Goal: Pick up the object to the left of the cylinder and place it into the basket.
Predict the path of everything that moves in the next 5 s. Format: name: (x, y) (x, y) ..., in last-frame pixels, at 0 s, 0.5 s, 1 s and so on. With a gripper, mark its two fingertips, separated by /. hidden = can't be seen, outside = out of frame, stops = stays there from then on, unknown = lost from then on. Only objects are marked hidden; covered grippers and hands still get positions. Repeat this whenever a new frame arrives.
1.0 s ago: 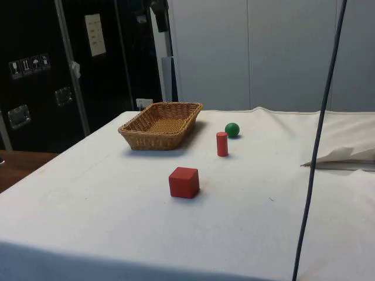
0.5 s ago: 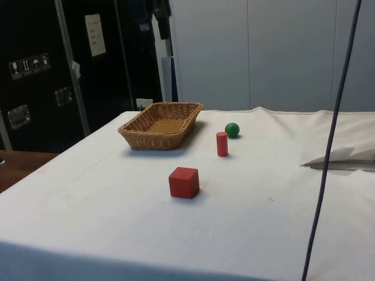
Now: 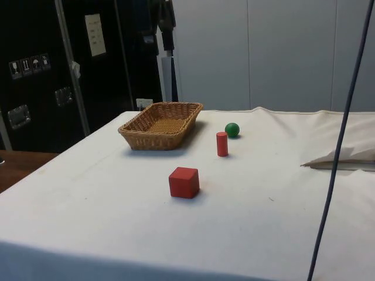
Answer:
red cube: (184, 183) (184, 183) (184, 183) (184, 183) (184, 183) (184, 183) (184, 183) (184, 182) (185, 182) (186, 181) (184, 163)
robot gripper: (151, 54)/(169, 49) (155, 73)/(172, 64) (160, 98)/(176, 87) (165, 124)/(179, 109) (170, 144)/(184, 127) (173, 159)/(188, 141) (174, 171)/(191, 153) (176, 181)/(193, 163) (178, 186)/(192, 169) (181, 191)/(192, 176) (179, 172)/(189, 158)

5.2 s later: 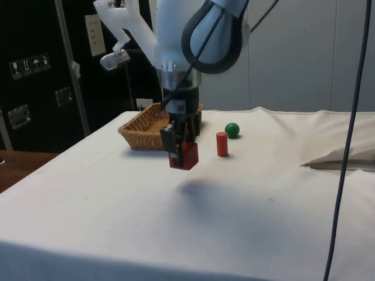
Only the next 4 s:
red cube: (183, 155) (182, 139) (174, 124) (165, 114) (156, 107) (157, 106) (160, 109) (163, 114) (167, 121)
robot gripper: (178, 164)/(189, 150) (175, 147)/(187, 135) (168, 131)/(179, 120) (158, 121)/(170, 111) (149, 114)/(162, 104) (151, 113)/(162, 104) (154, 115)/(165, 107) (157, 119)/(169, 109) (160, 122)/(172, 111)

